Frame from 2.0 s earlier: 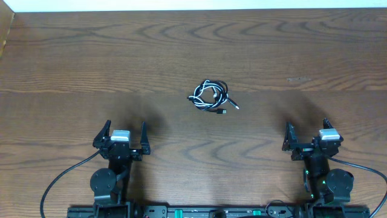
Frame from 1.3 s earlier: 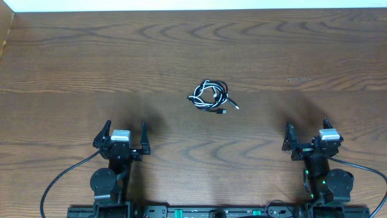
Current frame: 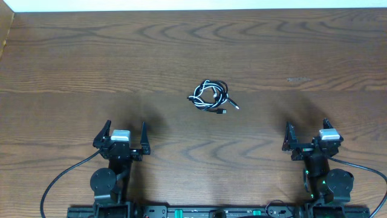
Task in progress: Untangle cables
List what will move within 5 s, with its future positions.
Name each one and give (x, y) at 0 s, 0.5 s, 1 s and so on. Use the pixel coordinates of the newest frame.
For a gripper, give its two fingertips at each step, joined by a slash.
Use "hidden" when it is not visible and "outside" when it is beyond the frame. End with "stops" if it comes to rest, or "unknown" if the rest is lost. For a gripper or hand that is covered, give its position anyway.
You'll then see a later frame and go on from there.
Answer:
black cable: (212, 97) (212, 97) (212, 97) (212, 97) (212, 97) (212, 97) (212, 97) (212, 97) (212, 97) (216, 104) (218, 105)
white cable: (209, 96) (209, 96) (209, 96) (209, 96) (209, 96) (209, 96) (209, 96) (209, 96) (209, 96) (213, 102) (217, 102)
robot's left gripper: (113, 122)/(145, 124) (113, 122)/(145, 124) (118, 126)/(148, 128) (122, 119)/(152, 123) (125, 98)/(155, 101) (156, 74)/(184, 81) (167, 75)/(193, 75) (176, 94)/(187, 84) (186, 103)/(194, 94) (194, 101)/(195, 100) (210, 87)/(211, 87)
robot's right gripper: (288, 122)/(322, 120) (288, 122)/(322, 120) (287, 122)/(320, 119) (280, 125)/(312, 119) (277, 124)/(308, 111) (269, 90)/(295, 81) (262, 76)/(281, 73) (256, 83)/(276, 81) (254, 89)/(276, 88) (255, 91)/(278, 90) (252, 91)/(273, 92)

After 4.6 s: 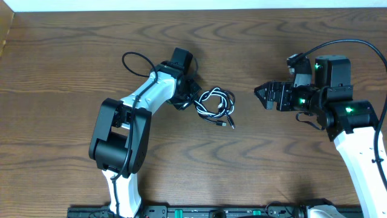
black cable: (216, 106) (218, 105) (220, 104) (222, 101) (230, 90) (238, 82) (246, 90) (245, 100) (242, 109) (241, 112) (240, 112)
white cable: (214, 103) (217, 101) (221, 100) (225, 96) (231, 85) (240, 76) (247, 85) (245, 95) (241, 105) (239, 109) (238, 109)
robot's left gripper: (194, 100)/(195, 100) (211, 81)/(211, 81) (217, 82)/(218, 81) (223, 85)/(224, 84) (226, 78)/(226, 77) (239, 63)/(239, 62) (243, 62)/(244, 61) (201, 102)/(204, 100) (209, 98)/(220, 93) (229, 101)/(237, 98) (220, 105)/(228, 102)
robot's right gripper: (255, 90)/(278, 90) (250, 90)/(270, 90) (234, 94)/(249, 93) (233, 91)/(247, 90) (226, 96)/(243, 95) (233, 83)/(247, 82) (248, 84)/(249, 84) (260, 106)/(261, 106) (257, 111)/(257, 111) (252, 115)/(252, 115) (252, 115)/(252, 115)

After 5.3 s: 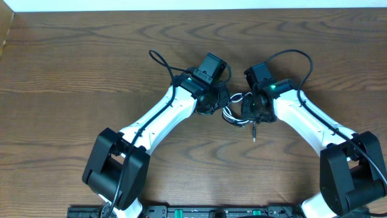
black cable: (239, 112) (239, 115) (238, 119) (237, 120) (241, 118) (239, 118) (240, 118) (240, 117) (240, 117) (241, 115) (237, 110)
white cable: (238, 109) (237, 112) (236, 117) (235, 118) (239, 115) (237, 116) (238, 116) (239, 116) (239, 115) (239, 113) (237, 109)
robot's left gripper: (220, 104)/(225, 102) (222, 108)/(223, 107) (219, 119)/(220, 119) (220, 119)/(221, 119) (194, 102)/(195, 101) (200, 104)/(202, 103) (216, 108)/(226, 104) (225, 100)/(243, 102) (234, 104)/(242, 108) (237, 101)/(238, 101) (235, 91)/(236, 91)
robot's right gripper: (250, 115)/(251, 115) (250, 116)/(250, 116) (246, 121)/(247, 121) (247, 119)/(247, 119) (253, 119)/(253, 119) (239, 118)/(252, 120) (263, 103)/(276, 107) (266, 104)/(281, 108) (267, 105)/(281, 109) (261, 103)/(275, 107) (245, 104)/(258, 107)

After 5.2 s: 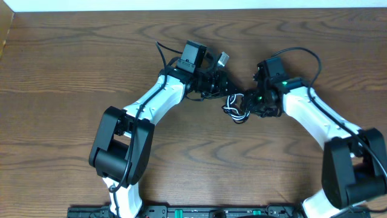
black cable: (236, 108) (238, 105) (234, 103) (224, 110) (224, 110) (224, 110) (224, 110) (228, 111) (221, 94) (228, 96) (238, 98)
white cable: (236, 107) (238, 103) (237, 104) (223, 108) (223, 109) (223, 109) (223, 109) (227, 111) (217, 90) (224, 91) (235, 94)
robot's left gripper: (238, 91)/(239, 91) (223, 78)/(223, 78) (203, 70)/(203, 70) (205, 87)/(206, 86) (216, 98)/(236, 101) (144, 83)/(160, 65) (144, 88)/(161, 72) (144, 90)/(161, 74) (152, 89)/(171, 77) (197, 82)/(213, 81) (214, 83)/(229, 86)
robot's right gripper: (241, 107)/(253, 109) (243, 113)/(253, 117) (244, 115)/(254, 118) (245, 108)/(261, 112) (255, 103)/(271, 107) (209, 114)/(220, 104) (207, 123)/(214, 114) (217, 122)/(217, 122) (208, 91)/(208, 91) (223, 93)/(223, 93) (236, 87)/(236, 87)

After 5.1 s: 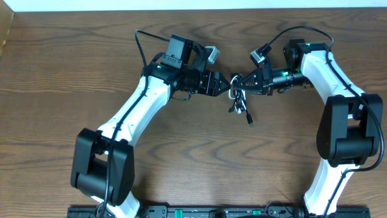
black cable: (240, 99) (240, 99) (242, 99) (244, 103) (244, 112) (238, 121) (226, 124) (218, 122) (211, 120) (213, 122) (214, 125)
white cable: (238, 94) (239, 94) (241, 95) (241, 101) (235, 111) (226, 123) (216, 128) (210, 127) (204, 125) (207, 126) (209, 128)
robot's left gripper: (216, 84)/(230, 87) (227, 87)/(234, 89) (229, 89)/(238, 91) (237, 89)/(237, 89) (218, 78)/(219, 78) (192, 71)/(193, 70) (199, 89)/(201, 89) (194, 87)/(197, 87) (191, 100)/(201, 100) (193, 97)/(203, 102) (205, 109)/(212, 115)
robot's right gripper: (236, 86)/(236, 86) (236, 86)/(236, 86) (238, 87)/(238, 87) (239, 91)/(239, 91) (241, 102)/(241, 102) (226, 127)/(226, 127) (222, 120)/(222, 120) (232, 112)/(239, 109) (243, 95)/(263, 93) (248, 90)/(270, 89) (247, 90)/(271, 90)

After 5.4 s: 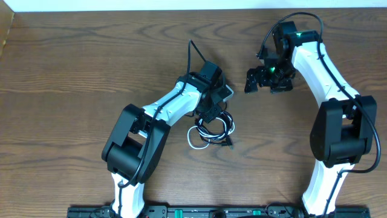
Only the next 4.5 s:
black cable: (216, 127) (217, 109) (217, 94) (218, 95) (216, 96) (213, 97) (218, 96) (225, 95) (225, 94) (221, 91)
white cable: (211, 130) (213, 114) (215, 101) (216, 102) (213, 104) (210, 105) (214, 103) (221, 102) (221, 101) (217, 99)
robot's left gripper: (211, 115)/(212, 115) (194, 93)/(195, 93) (199, 90)/(200, 90) (202, 92)/(203, 91) (201, 94)/(202, 94) (196, 91)/(197, 91) (206, 86)/(207, 86) stops
robot's right gripper: (246, 91)/(269, 91) (232, 79)/(244, 79) (209, 66)/(215, 64) (195, 72)/(200, 70) (201, 78)/(201, 78) (227, 84)/(227, 84) (210, 73)/(222, 69) (215, 65)/(216, 65) (212, 66)/(214, 65) (216, 70)/(216, 70)

